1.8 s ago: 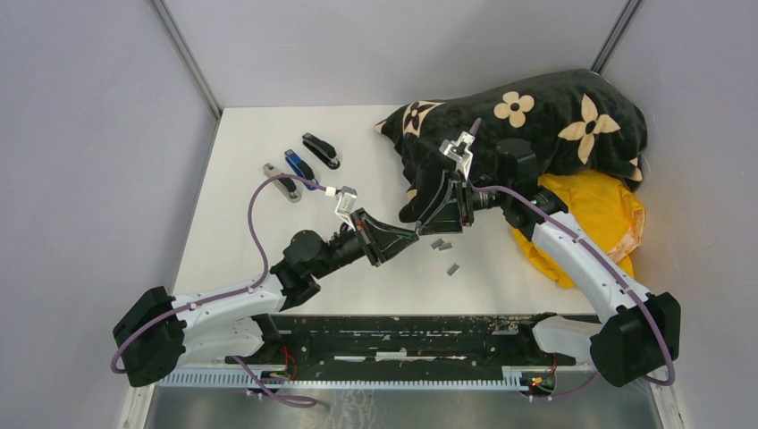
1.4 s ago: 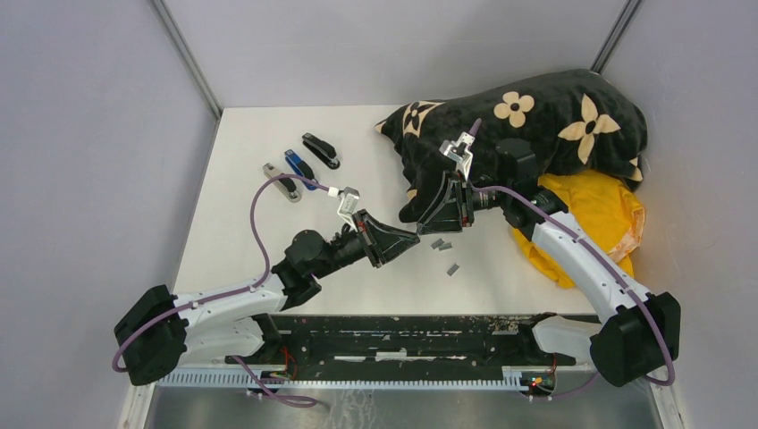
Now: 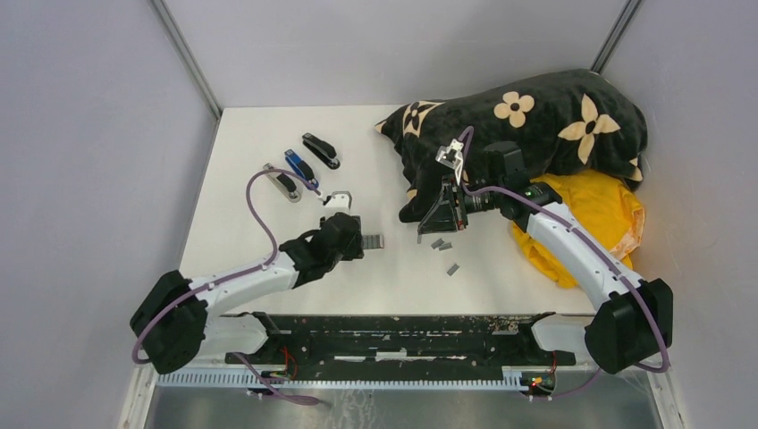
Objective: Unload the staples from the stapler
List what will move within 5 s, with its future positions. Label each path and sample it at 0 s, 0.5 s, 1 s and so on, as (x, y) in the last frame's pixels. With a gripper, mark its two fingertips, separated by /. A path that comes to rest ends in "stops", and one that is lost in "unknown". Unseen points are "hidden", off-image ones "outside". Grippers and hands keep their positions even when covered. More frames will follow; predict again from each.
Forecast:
small tray of staples: (371, 242) (371, 242) (371, 242) (371, 242) (373, 242) (376, 244) (379, 250) (384, 257) (387, 261) stops
grey staple strip: (419, 238) (419, 238) (419, 238) (419, 238) (419, 239) (418, 240) (412, 246) (398, 257) (388, 262) (386, 267) hidden
robot's left gripper: (346, 241)/(361, 241) (352, 241)/(361, 241) (354, 241)/(358, 241) (354, 243)/(358, 243) (357, 243)/(357, 243) (361, 242)/(361, 242) (362, 249)/(362, 249) (368, 259)/(368, 259) (370, 265)/(370, 265) stops
robot's right gripper: (418, 229)/(418, 227) (418, 229)/(418, 227) (418, 230)/(418, 228) (418, 230)/(418, 228) (418, 230)/(418, 228) (418, 231)/(418, 229) (410, 238)/(411, 236) (391, 252)/(393, 250) (387, 258)/(389, 256) (377, 260)/(380, 258) (377, 260)/(381, 258)

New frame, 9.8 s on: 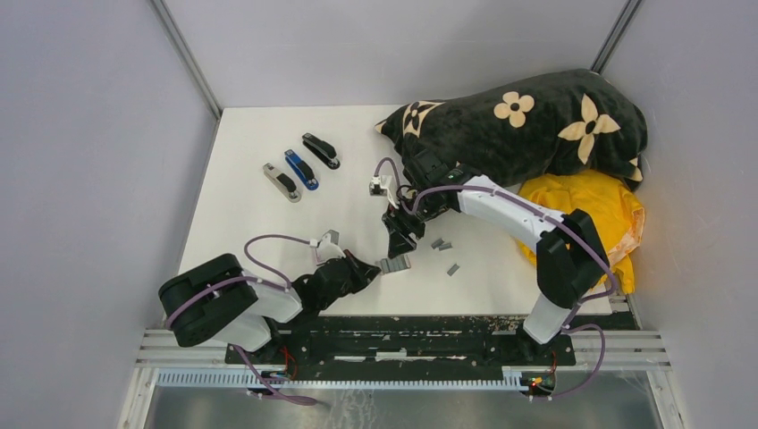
robot's right gripper: (389, 257)/(392, 241) (398, 288)/(384, 258) (394, 277)/(382, 247) (390, 278)/(381, 248) (392, 277)/(384, 250) (392, 274)/(385, 248) stops

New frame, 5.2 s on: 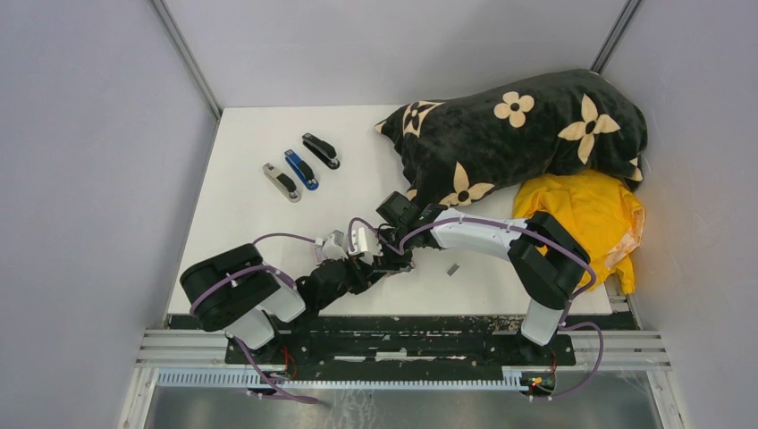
robot's left gripper: (385, 270)/(385, 270) (385, 271)/(385, 271) (385, 271)/(385, 271) (384, 272)/(384, 272) (374, 265)/(386, 261) (361, 236)/(388, 246) (382, 239)/(397, 248) (387, 245)/(394, 250) (387, 246)/(392, 249) (387, 246)/(389, 248) (383, 237)/(385, 238)
robot's right gripper: (389, 270)/(385, 250) (389, 265)/(386, 246) (391, 241)/(393, 225) (392, 247)/(395, 224) (402, 257)/(400, 235) (417, 243)/(412, 212) (427, 250)/(423, 221) (426, 250)/(423, 220) (426, 249)/(422, 220) (425, 249)/(422, 220) (419, 247)/(419, 222)

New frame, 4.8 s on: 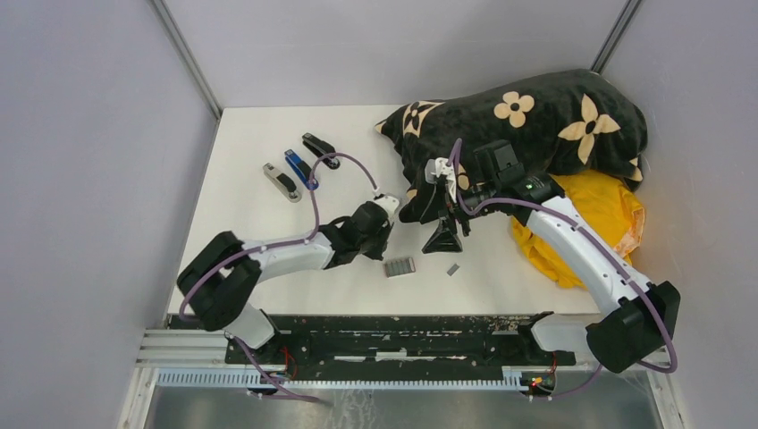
grey staple strip: hidden (391, 236) (399, 233) (397, 237) (396, 237) (396, 237) (396, 240) (399, 247) (407, 243) stops
robot's left gripper: (382, 245)/(384, 246) (391, 240)/(393, 241) (399, 235)/(399, 236) (398, 236)/(398, 237) (395, 237)/(396, 238) (395, 237)/(395, 238) (395, 238)/(396, 240) (376, 238)/(382, 249) (351, 255)/(368, 259) (343, 252)/(361, 256) (336, 249)/(359, 253)
robot's right gripper: (422, 248)/(420, 221) (410, 240)/(412, 219) (402, 226)/(403, 213) (396, 232)/(394, 224) (395, 234)/(393, 229) (395, 234)/(393, 229) (394, 234)/(394, 232) (397, 237)/(397, 235) (405, 236)/(406, 233) stops

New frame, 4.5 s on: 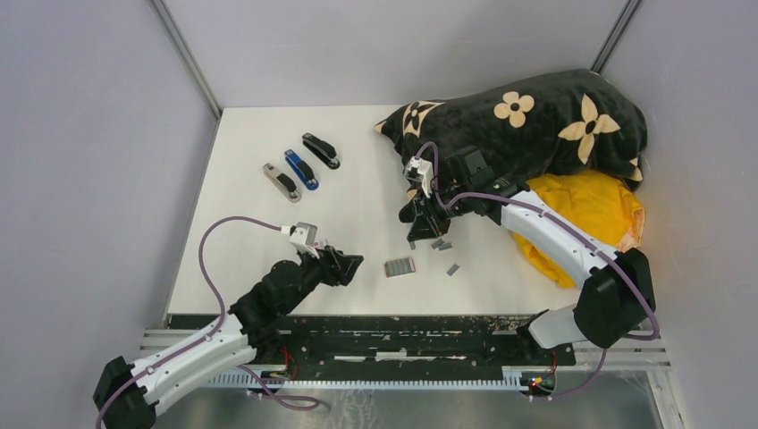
grey staple strip: (412, 245) (412, 245) (413, 244) (412, 247) (408, 255) (404, 260) (398, 263) (392, 265) stops
robot's left gripper: (343, 252)/(361, 256) (335, 249)/(359, 253) (325, 248)/(350, 250) (335, 256)/(358, 258) (364, 263)/(370, 263) (376, 270)/(380, 270) (368, 265)/(372, 264) (348, 261)/(352, 260) stops
robot's right gripper: (408, 237)/(409, 234) (408, 239)/(409, 236) (407, 235)/(409, 232) (408, 238)/(410, 236) (402, 246)/(404, 244) (400, 253)/(402, 251) (395, 260)/(398, 258) (389, 259)/(392, 257) stops

